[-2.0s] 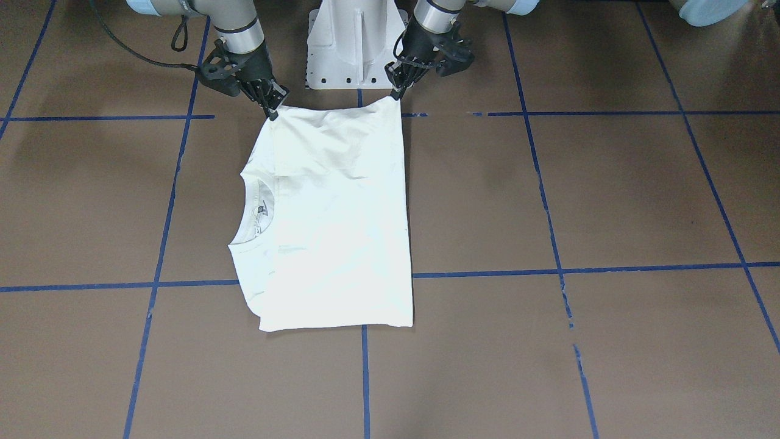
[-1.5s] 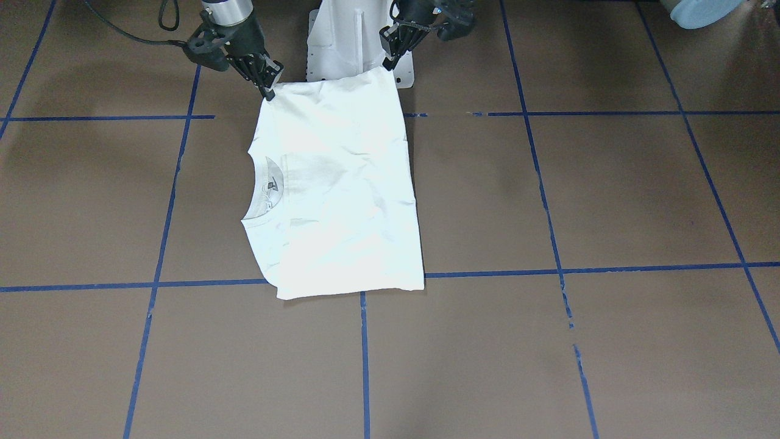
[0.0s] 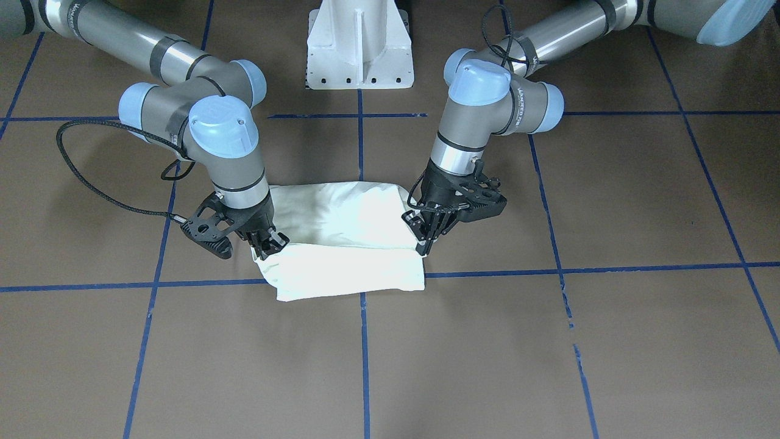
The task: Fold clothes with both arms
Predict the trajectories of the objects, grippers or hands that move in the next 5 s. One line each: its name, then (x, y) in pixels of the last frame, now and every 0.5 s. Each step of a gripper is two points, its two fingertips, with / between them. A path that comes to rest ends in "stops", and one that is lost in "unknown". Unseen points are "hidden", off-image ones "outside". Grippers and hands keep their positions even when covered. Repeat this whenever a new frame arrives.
white T-shirt: (345, 238) (345, 239) (345, 240) (345, 239) (345, 237) (342, 235) (337, 234) (332, 232) (333, 231) (336, 226) (340, 221)
robot's left gripper: (422, 254)/(421, 254) (427, 261)/(411, 262) (440, 254)/(438, 254) (419, 236)/(419, 236) (396, 206)/(396, 206) (392, 156)/(392, 156) (388, 154)/(388, 154) (371, 184)/(371, 184) (374, 187)/(374, 187) (382, 172)/(382, 172) (391, 163)/(391, 163)
robot's right gripper: (265, 258)/(264, 257) (266, 269)/(264, 267) (271, 268)/(270, 267) (273, 267)/(272, 267) (273, 267)/(272, 267) (273, 267)/(272, 267) (279, 276)/(264, 269) (263, 277)/(224, 259) (255, 274)/(216, 256) stops

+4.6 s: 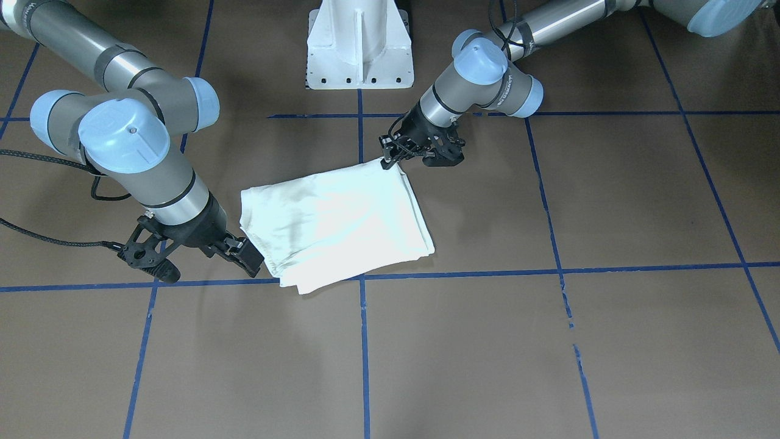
robot's left gripper: (383, 168)/(383, 168) (394, 161)/(394, 161) (415, 154)/(414, 154) (469, 153)/(469, 153) (566, 177)/(566, 177) (737, 212)/(736, 212) outside outside outside stops
robot's right gripper: (255, 273)/(216, 256) (255, 272)/(216, 255) (253, 268)/(213, 251) (210, 256)/(170, 242) (106, 240)/(59, 234) outside outside stops

